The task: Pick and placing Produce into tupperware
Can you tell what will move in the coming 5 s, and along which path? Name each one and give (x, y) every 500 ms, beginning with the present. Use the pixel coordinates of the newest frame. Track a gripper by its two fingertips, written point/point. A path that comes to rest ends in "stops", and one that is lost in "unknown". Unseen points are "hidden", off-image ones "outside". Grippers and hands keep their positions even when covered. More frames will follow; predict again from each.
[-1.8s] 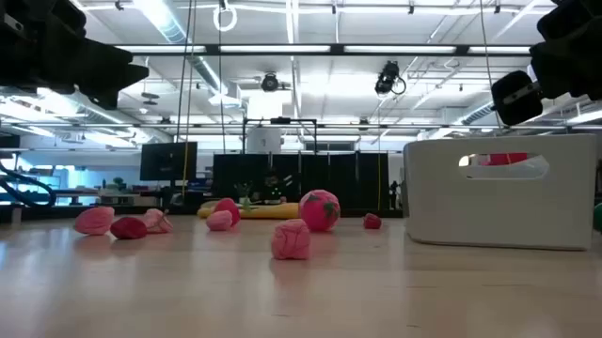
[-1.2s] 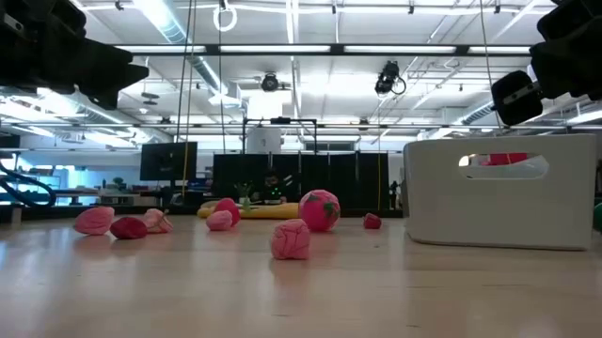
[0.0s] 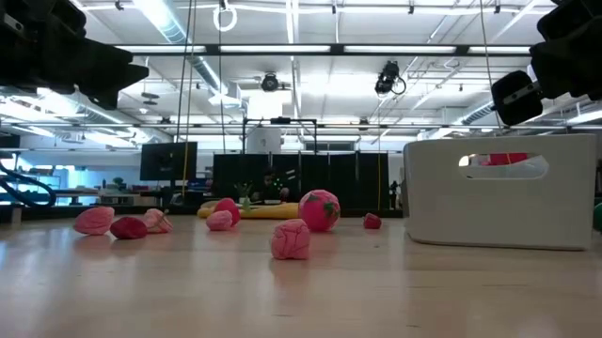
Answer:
robot's left gripper: (147, 74)/(132, 60) (147, 74)/(132, 60) (147, 71)/(133, 47) (147, 63)/(132, 42) (147, 62)/(133, 41) (144, 83)/(134, 57) (146, 85)/(136, 60) (157, 36)/(150, 16) (154, 19)/outside stops
robot's right gripper: (536, 49)/(535, 50) (536, 49)/(535, 50) (536, 49)/(535, 50) (536, 49)/(535, 50) (533, 56)/(531, 57) (475, 61)/(475, 62) (464, 68)/(464, 68) (465, 55)/(463, 58) (434, 54)/(428, 59) (484, 116)/(477, 120) outside/(581, 115)

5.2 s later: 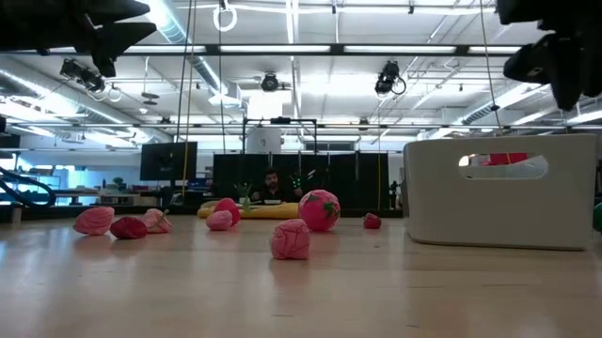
green plush vegetable: (599, 217) (599, 217) (599, 217) (599, 217) (599, 217) (599, 217) (599, 203) (599, 185) (591, 131) (551, 84) (486, 70)
robot's left gripper: (156, 27)/(151, 9) (159, 49)/(154, 30) (159, 45)/(154, 26) (156, 30)/(152, 12) (156, 31)/(152, 13) (156, 31)/(152, 13) (156, 28)/(152, 12) (155, 24)/(151, 8) (155, 24)/(151, 7) (154, 23)/(151, 6) (153, 18)/(149, 1)
robot's right gripper: (589, 95)/(564, 108) (600, 134)/(570, 146) outside outside outside outside outside outside outside outside/(589, 104) (469, 96)/(452, 121)

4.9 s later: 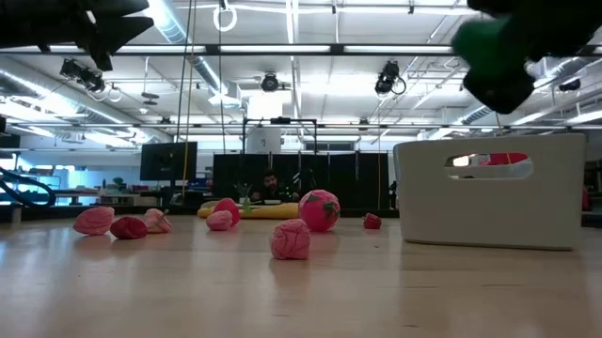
green plush vegetable: (489, 49) (473, 155) hidden hidden hidden hidden hidden hidden hidden hidden hidden
robot's right gripper: (494, 47)/(464, 90) (480, 171)/(460, 184) (456, 174)/(443, 186) (438, 161)/(434, 178) (470, 93)/(467, 121) outside outside outside outside outside outside

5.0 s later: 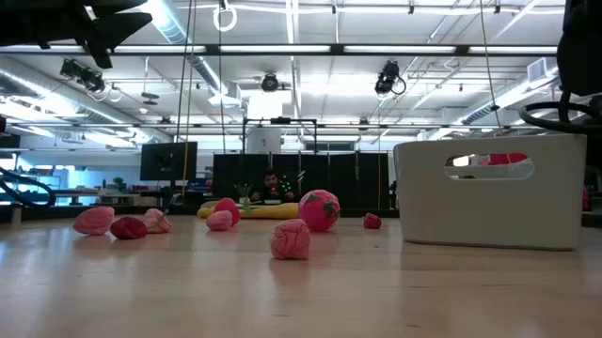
white plastic bin: (490, 192) (489, 192) (488, 192) (487, 192) (487, 192) (487, 192) (487, 192) (487, 192) (482, 192) (460, 192) (438, 192)
robot's right gripper: outside outside outside outside outside outside outside (592, 221)/outside (561, 210)/(583, 208) (528, 201)/(540, 192) (508, 189)/(518, 180)

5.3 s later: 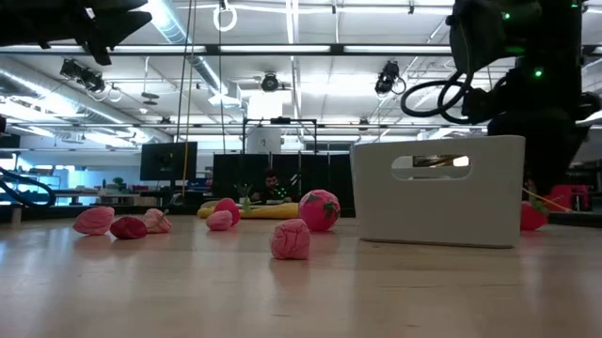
red plush fruit with green leaves: (529, 215) (529, 215) (529, 215) (529, 214) (530, 213) (463, 169) hidden hidden hidden hidden hidden
robot's left gripper: (152, 16)/outside (152, 16)/outside (152, 16)/outside (152, 16)/outside (152, 16)/outside (152, 16)/outside (152, 16)/outside (156, 28)/(151, 9) (151, 11)/outside outside (240, 72)/(248, 62)
robot's right gripper: (545, 193)/(554, 184) (563, 205)/(576, 194) (546, 204)/(560, 194) (552, 207)/(562, 200) (557, 204)/(557, 204) (491, 161)/(491, 161) (391, 112)/(391, 112) (414, 165)/(415, 166) (404, 167)/(406, 165) (398, 67)/(402, 71) (433, 19)/(435, 26)

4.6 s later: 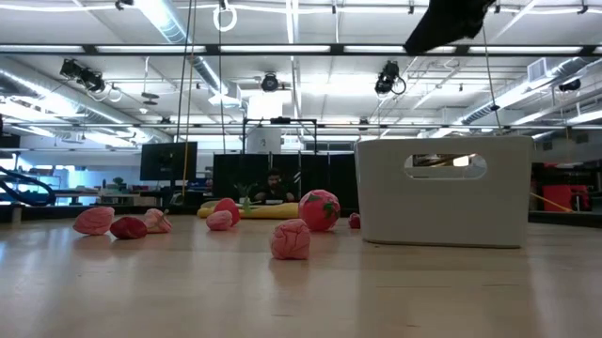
plush strawberry: (227, 212) (227, 212) (222, 212) (217, 212) (211, 211) (206, 212) (249, 183) (343, 134) (387, 125) hidden hidden
robot's left gripper: outside (245, 94)/(254, 85) (247, 173)/(254, 171) (249, 196)/(255, 197) (249, 217)/(256, 219) (250, 219)/(250, 219) (280, 190)/(280, 190) (373, 75)/(373, 75) (424, 127)/(425, 126) (418, 143)/(424, 141) (340, 112)/(341, 110)
robot's right gripper: (405, 50)/(410, 54) (434, 18)/(436, 25) stops

